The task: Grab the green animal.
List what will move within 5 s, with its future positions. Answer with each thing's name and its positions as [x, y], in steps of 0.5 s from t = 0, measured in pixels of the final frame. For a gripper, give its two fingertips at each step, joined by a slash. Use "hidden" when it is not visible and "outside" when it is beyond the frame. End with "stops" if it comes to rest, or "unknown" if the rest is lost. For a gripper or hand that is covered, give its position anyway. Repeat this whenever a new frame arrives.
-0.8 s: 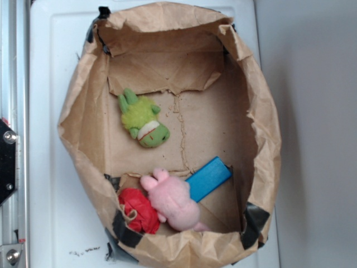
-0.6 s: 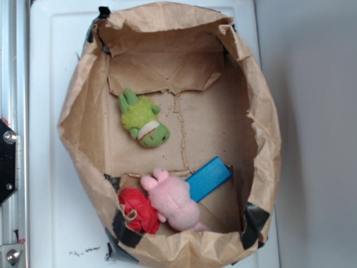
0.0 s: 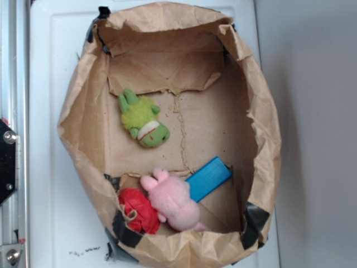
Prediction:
green plush animal: [143, 119] [143, 119] [143, 119] [143, 119] [143, 119] [143, 119] [143, 119] [142, 120] [141, 121] [147, 108] [153, 94]
black robot gripper: outside outside outside [119, 150]/[181, 75] [125, 146]/[180, 80] [130, 143]/[177, 86] [124, 145]/[163, 98] [130, 137]/[155, 106] [133, 133]/[149, 111] [139, 122]/[154, 94] [146, 112]/[159, 78]

